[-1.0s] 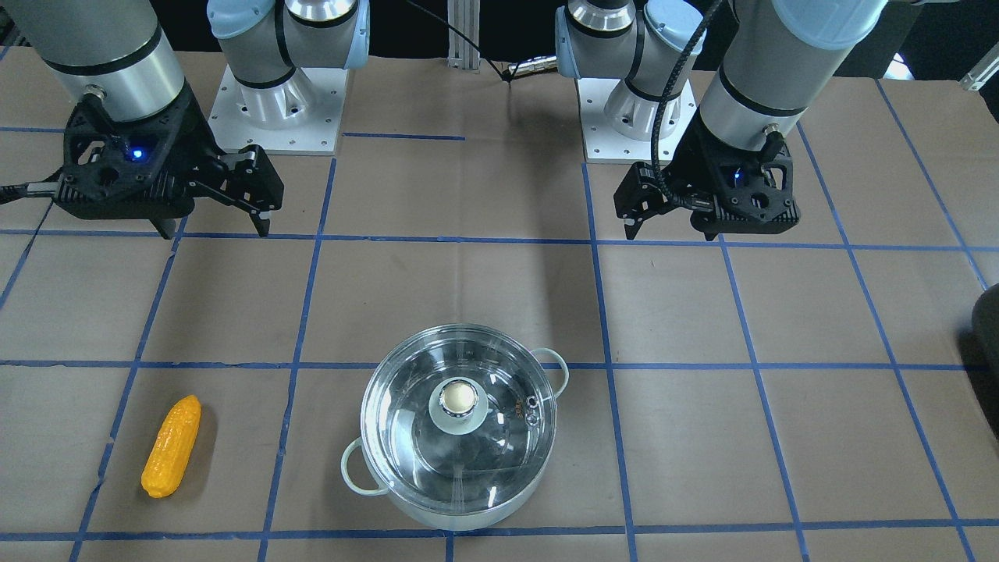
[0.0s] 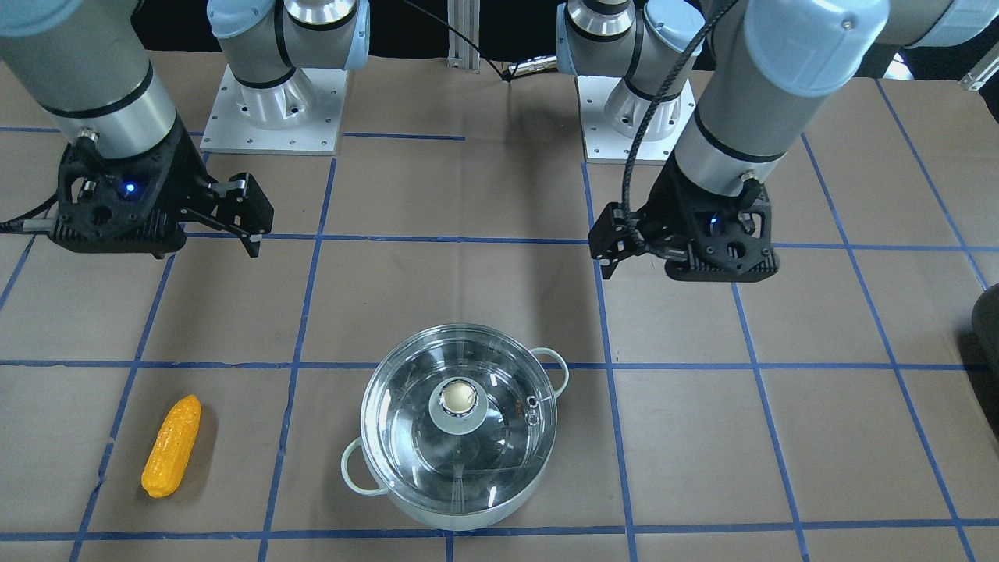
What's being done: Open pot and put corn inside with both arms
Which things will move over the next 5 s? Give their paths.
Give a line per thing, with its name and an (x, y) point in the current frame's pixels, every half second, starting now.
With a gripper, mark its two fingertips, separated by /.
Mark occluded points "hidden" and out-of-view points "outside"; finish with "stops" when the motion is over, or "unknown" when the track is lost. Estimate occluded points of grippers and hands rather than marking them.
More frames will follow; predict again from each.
yellow corn cob: (172, 445) (172, 445) (172, 445) (161, 435) (142, 419) (124, 404) (250, 416) (386, 430) (427, 432) (452, 432) (457, 432)
glass pot lid: (457, 417) (457, 417) (457, 417) (457, 418) (457, 421) (457, 423) (591, 421) (733, 419) (733, 429) (708, 441) (702, 443)
robot's left gripper: (680, 273)/(607, 273) (558, 373)/(484, 376) (514, 403)/(443, 409) (498, 399)/(428, 404) (487, 397)/(425, 400) (479, 398)/(438, 399) (590, 400)/(548, 400) (769, 403)/(731, 400) (766, 419)/(734, 417) (730, 428)/(700, 426) (739, 426)/(683, 420)
robot's right gripper: (253, 252)/(167, 253) (206, 364)/(130, 360) (193, 429)/(127, 422) (205, 450)/(148, 445) (187, 455)/(160, 453) (153, 418)/(123, 415) (218, 396)/(185, 397) (404, 412)/(373, 417) (470, 430)/(442, 434) stops

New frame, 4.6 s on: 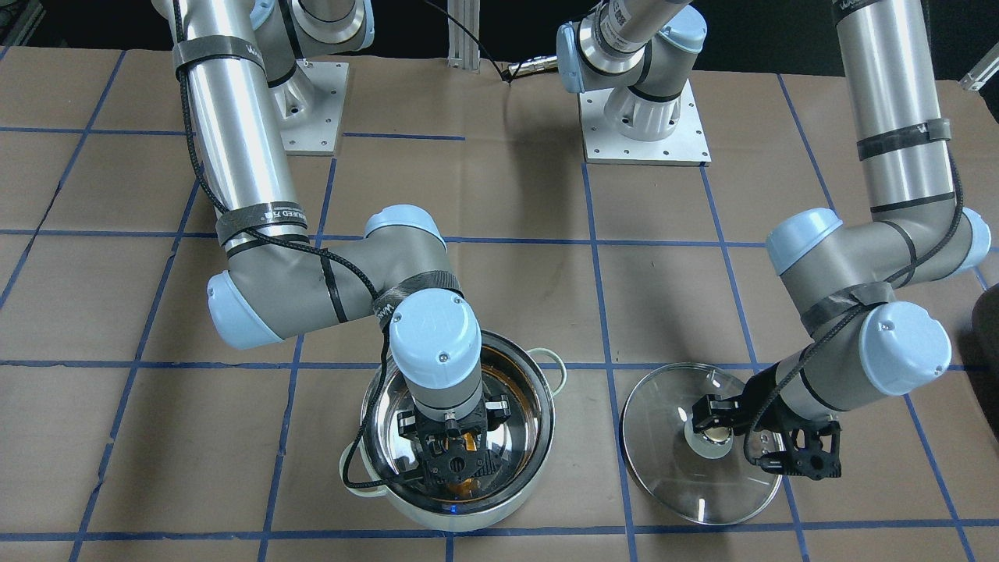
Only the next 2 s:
robot's left gripper: (729, 428)/(696, 426) (740, 421)/(682, 415) (754, 356)/(683, 347) (755, 278)/(674, 268) (710, 267)/(630, 254)
robot's right gripper: (474, 433)/(448, 438) (478, 430)/(440, 436) (461, 366)/(386, 375) (331, 240)/(246, 240) (277, 180)/(197, 178)

